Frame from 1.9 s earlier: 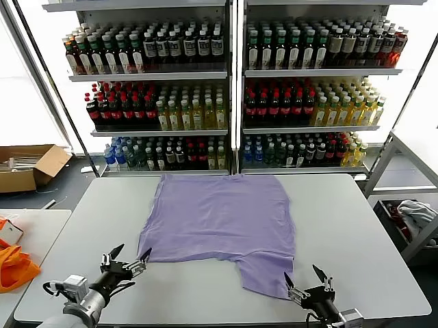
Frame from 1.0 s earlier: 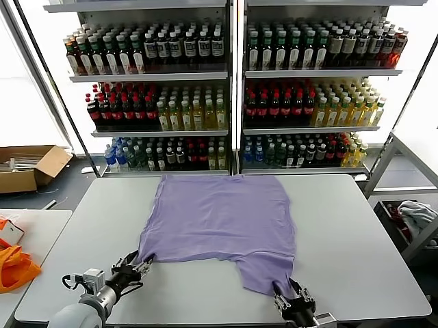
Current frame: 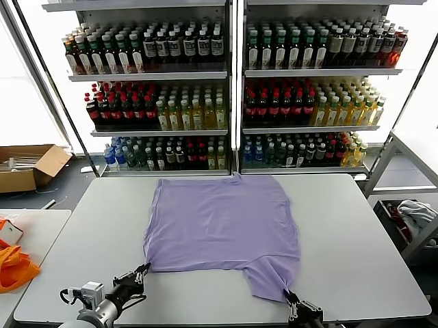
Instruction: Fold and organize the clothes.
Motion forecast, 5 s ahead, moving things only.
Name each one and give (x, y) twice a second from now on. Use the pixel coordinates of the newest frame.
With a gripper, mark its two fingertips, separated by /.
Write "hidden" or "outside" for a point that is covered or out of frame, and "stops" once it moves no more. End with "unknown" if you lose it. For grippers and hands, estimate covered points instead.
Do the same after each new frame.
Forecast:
purple T-shirt: (225, 231) (224, 230) (222, 217) (220, 210) (220, 209) (220, 209) (220, 209) (220, 215) (222, 228) (223, 242) (223, 247)
robot's left gripper: (149, 262)/(151, 262) (146, 248)/(148, 248) (152, 229)/(154, 229) (157, 217)/(158, 217) (147, 210)/(157, 210) (143, 223)/(166, 223) (148, 230)/(164, 231) (154, 233)/(156, 233) (153, 243)/(155, 243) (145, 274)/(147, 274) (134, 282)/(140, 282)
robot's right gripper: (284, 293)/(282, 294) (279, 272)/(277, 272) (280, 231)/(278, 232) (286, 205)/(284, 206) (285, 201)/(271, 204) (302, 219)/(276, 223) (293, 233)/(280, 234) (284, 241)/(282, 241) (288, 253)/(286, 253) (294, 279)/(292, 279) (301, 280)/(293, 282)

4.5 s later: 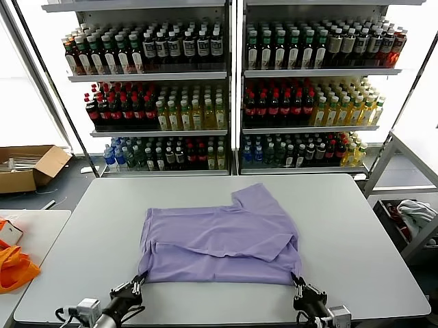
purple T-shirt: (223, 242) (223, 247) (222, 251) (222, 255) (222, 255) (222, 255) (222, 255) (221, 254) (220, 253) (219, 257) (218, 267)
robot's left gripper: (145, 274)/(147, 274) (134, 282)/(140, 282) (121, 254)/(144, 257) (131, 226)/(154, 232) (133, 215)/(154, 219) (139, 217)/(159, 221) (148, 218)/(162, 221) (156, 218)/(158, 219) (152, 210)/(153, 211) (149, 215)/(151, 215) (146, 246)/(148, 247)
robot's right gripper: (294, 279)/(292, 279) (301, 280)/(293, 282) (308, 240)/(284, 246) (291, 207)/(267, 213) (276, 196)/(255, 202) (267, 197)/(251, 201) (255, 200)/(252, 201) (253, 196)/(252, 196) (257, 189)/(255, 189) (268, 206)/(266, 206) (289, 245)/(287, 246)

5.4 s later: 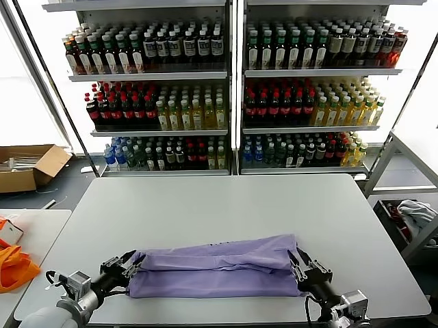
purple T-shirt: (219, 270) (220, 270) (220, 270) (215, 269) (172, 260) (152, 255) (163, 257) (168, 260) (172, 261) stops
robot's left gripper: (136, 249)/(145, 253) (122, 256)/(148, 260) (132, 274)/(151, 272) (141, 269)/(144, 269) (91, 235)/(93, 235) (79, 204)/(81, 204) (141, 217)/(142, 218) (173, 235)/(175, 235) (194, 245)/(196, 245) (189, 238)/(204, 239) (142, 233)/(167, 233)
robot's right gripper: (298, 249)/(286, 253) (328, 235)/(298, 243) (335, 232)/(304, 241) (335, 227)/(304, 235) (334, 222)/(303, 230) (334, 222)/(302, 230) (333, 221)/(301, 229) (331, 223)/(300, 231) (330, 225)/(298, 233) (325, 224)/(294, 232) (322, 223)/(291, 231)

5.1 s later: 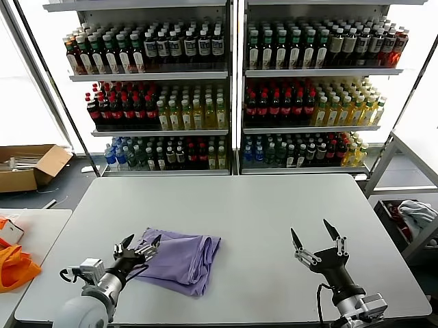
purple T-shirt: (173, 261) (174, 261) (176, 261) (140, 255) (99, 248) (106, 244) (174, 244) (208, 242) (221, 242) stops
robot's left gripper: (136, 234)/(162, 234) (132, 244)/(157, 243) (140, 247)/(154, 247) (124, 236)/(126, 236) (50, 221)/(52, 220) (111, 226)/(113, 226) (208, 237)/(210, 237) (245, 227)/(250, 226) (218, 212)/(236, 210) (185, 208)/(207, 208) (177, 206)/(199, 206)
robot's right gripper: (322, 222)/(291, 231) (326, 222)/(295, 230) (326, 221)/(295, 229) (322, 222)/(291, 230) (321, 222)/(290, 230) (326, 222)/(294, 229) (335, 225)/(303, 232) (332, 233)/(302, 237) (304, 237)/(278, 238) (264, 249)/(245, 250) (255, 251)/(249, 252)

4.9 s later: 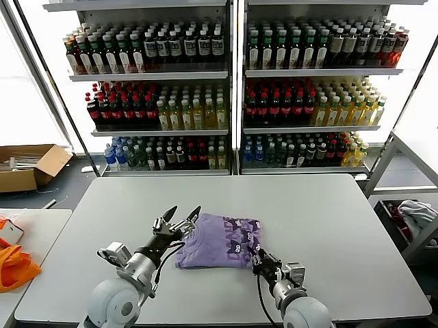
purple T-shirt: (220, 242) (236, 245) (243, 246) stops
robot's left gripper: (179, 206)/(201, 206) (178, 208)/(199, 208) (176, 209)/(198, 210) (171, 212)/(193, 212) (174, 213)/(196, 213) (171, 213)/(193, 212) (172, 212)/(193, 211) (167, 211)/(190, 211) (138, 204)/(164, 205) (113, 202)/(141, 204) (111, 205)/(140, 207)
robot's right gripper: (255, 252)/(247, 252) (273, 248)/(270, 249) (295, 228)/(276, 232) (269, 229)/(244, 234) (271, 233)/(245, 237) (247, 225)/(222, 230) (242, 225)/(217, 231) (265, 205)/(236, 210) (314, 214)/(284, 217) (336, 217)/(305, 219) (348, 221)/(316, 223)

